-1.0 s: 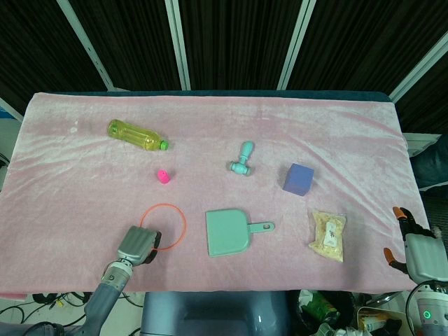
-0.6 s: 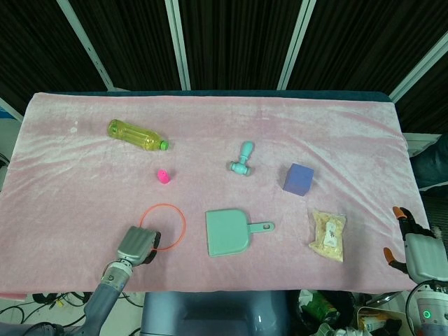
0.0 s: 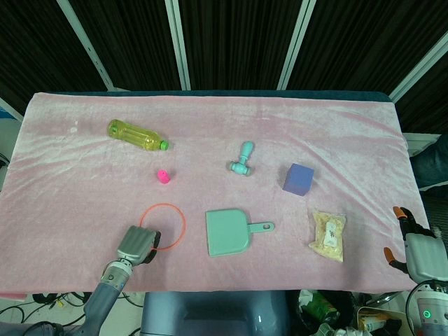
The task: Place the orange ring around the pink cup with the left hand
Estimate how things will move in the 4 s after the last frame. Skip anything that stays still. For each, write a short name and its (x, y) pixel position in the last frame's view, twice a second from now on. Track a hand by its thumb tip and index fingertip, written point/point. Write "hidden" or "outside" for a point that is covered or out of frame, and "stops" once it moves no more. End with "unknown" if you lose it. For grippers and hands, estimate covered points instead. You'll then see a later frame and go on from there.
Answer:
orange ring: (162, 227) (162, 223) (160, 208) (159, 180) (162, 173) (162, 178) stops
left robot hand: (155, 250)/(155, 246) (153, 246)/(154, 242) (153, 232)/(154, 229) (154, 205)/(155, 201) (158, 196)/(158, 192) (165, 212)/(168, 194) (165, 218)/(170, 194) (136, 225)/(140, 191) (81, 239)/(78, 197)

